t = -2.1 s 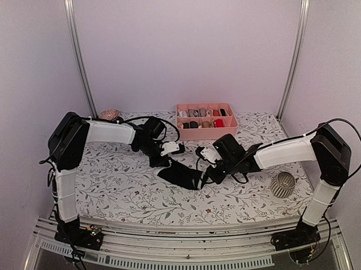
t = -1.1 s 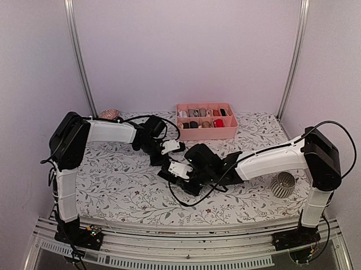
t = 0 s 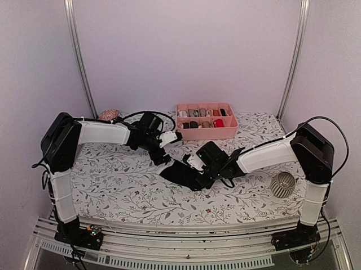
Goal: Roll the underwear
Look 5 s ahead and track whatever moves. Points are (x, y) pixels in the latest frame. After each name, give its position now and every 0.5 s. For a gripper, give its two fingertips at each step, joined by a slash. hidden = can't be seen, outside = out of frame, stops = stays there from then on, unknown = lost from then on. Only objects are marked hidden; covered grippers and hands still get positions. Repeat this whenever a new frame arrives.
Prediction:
robot's left gripper: (162, 143)/(169, 160) (167, 146)/(170, 156) (171, 153)/(173, 163) (173, 159)/(174, 166) (171, 153)/(174, 163) (161, 122)/(171, 141) (162, 152)/(166, 166) (162, 153)/(167, 167) (160, 145)/(167, 164) (160, 125)/(169, 142) (160, 137)/(168, 154)
robot's right gripper: (200, 177)/(200, 176) (200, 176)/(201, 175) (200, 167)/(203, 164) (200, 180)/(200, 179) (204, 185)/(205, 185) (202, 173)/(203, 172) (194, 178)/(195, 177) (196, 182)/(196, 181) (196, 183)/(201, 175) (202, 184)/(216, 165) (196, 192)/(207, 171)

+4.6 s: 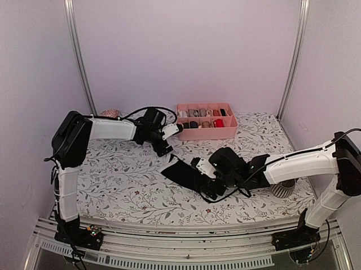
robot's left gripper: (161, 133)/(170, 150) (159, 139)/(167, 156) (154, 157)/(159, 175) (170, 174)/(171, 195) (165, 175)/(161, 198) (179, 174)/(172, 196) (184, 178)/(177, 196) (181, 189)/(179, 194) (178, 192)/(177, 193) (174, 193)/(174, 194) (173, 195)/(173, 195)
robot's right gripper: (202, 188)/(214, 168) (197, 196)/(207, 175) (198, 179)/(212, 161) (202, 171)/(215, 154) (210, 182)/(224, 163) (210, 179)/(225, 161) (211, 176)/(227, 159) (211, 176)/(227, 159) (204, 194)/(214, 169) (193, 215)/(195, 193) (184, 204)/(186, 185)

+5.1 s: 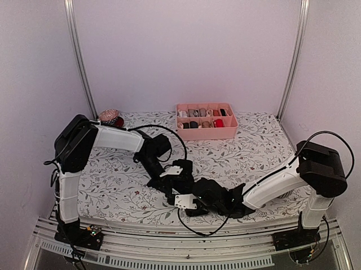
robot's left gripper: (173, 195)/(172, 196) (172, 196)/(172, 196) (172, 196)/(172, 196) (172, 195)/(172, 197) (166, 181)/(156, 198) (157, 184)/(149, 206) (170, 192)/(164, 206) (177, 197)/(170, 208) (180, 191)/(174, 202) (176, 193)/(173, 199) (176, 195)/(176, 195)
robot's right gripper: (184, 205)/(186, 187) (182, 207)/(185, 186) (177, 212)/(180, 190) (179, 204)/(180, 200) (177, 202)/(177, 202) (179, 202)/(179, 202) (183, 199)/(183, 199) stops

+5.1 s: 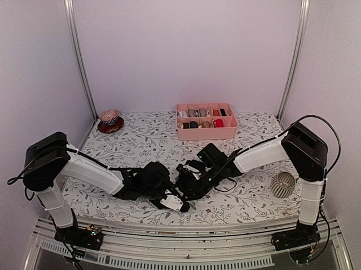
black underwear with white waistband: (187, 182) (186, 183) (185, 183) (184, 184) (183, 184) (183, 185) (182, 185) stops
robot's left gripper: (176, 195)/(176, 195) (173, 199)/(172, 199) (173, 198)/(173, 199) (174, 202)/(174, 202) (173, 203)/(173, 204) (173, 204)/(173, 204) (173, 204)/(173, 204) (170, 193)/(163, 205) (159, 178)/(156, 195) (165, 189)/(161, 205) (173, 190)/(170, 204)
robot's right gripper: (183, 199)/(185, 198) (201, 187)/(208, 177) (199, 204)/(205, 188) (176, 211)/(176, 201) (178, 204)/(178, 195) (181, 208)/(181, 198) (181, 205)/(181, 201) (179, 205)/(179, 203) (180, 204)/(180, 202) stops

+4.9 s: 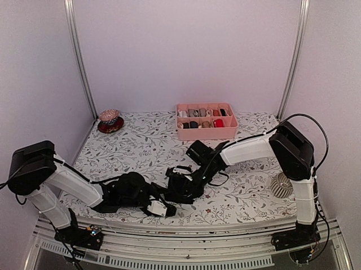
black underwear with white waistband: (180, 186) (180, 186) (181, 186) (183, 184) (184, 183) (185, 184) (185, 184) (184, 184) (184, 184) (185, 186) (187, 188)
robot's left gripper: (171, 191)/(167, 206) (173, 191)/(170, 203) (174, 192)/(172, 199) (175, 195)/(175, 198) (176, 196)/(176, 198) (176, 197)/(175, 199) (177, 198)/(176, 200) (176, 199)/(175, 201) (176, 200)/(175, 201) (175, 196)/(172, 205) (167, 182)/(165, 198)
robot's right gripper: (180, 202)/(181, 201) (180, 202)/(180, 201) (180, 202)/(180, 201) (183, 201)/(184, 198) (187, 191)/(190, 178) (184, 203)/(187, 182) (184, 213)/(183, 199) (184, 205)/(184, 193) (183, 201)/(184, 194) (183, 200)/(183, 197) (186, 199)/(186, 196)

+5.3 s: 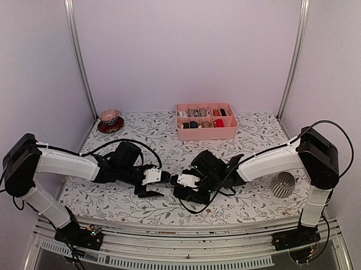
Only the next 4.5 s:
robot's left gripper: (165, 179)/(163, 195) (170, 186)/(167, 204) (176, 196)/(171, 213) (179, 198)/(175, 212) (180, 198)/(178, 208) (180, 200)/(179, 203) (184, 198)/(183, 202) stops
robot's right gripper: (187, 199)/(188, 197) (185, 207)/(185, 205) (186, 207)/(186, 205) (186, 207)/(186, 205) (186, 207)/(186, 205) (186, 207)/(187, 204) (199, 196)/(204, 183) (212, 171)/(224, 154) (194, 196)/(203, 174) (188, 213)/(190, 194)

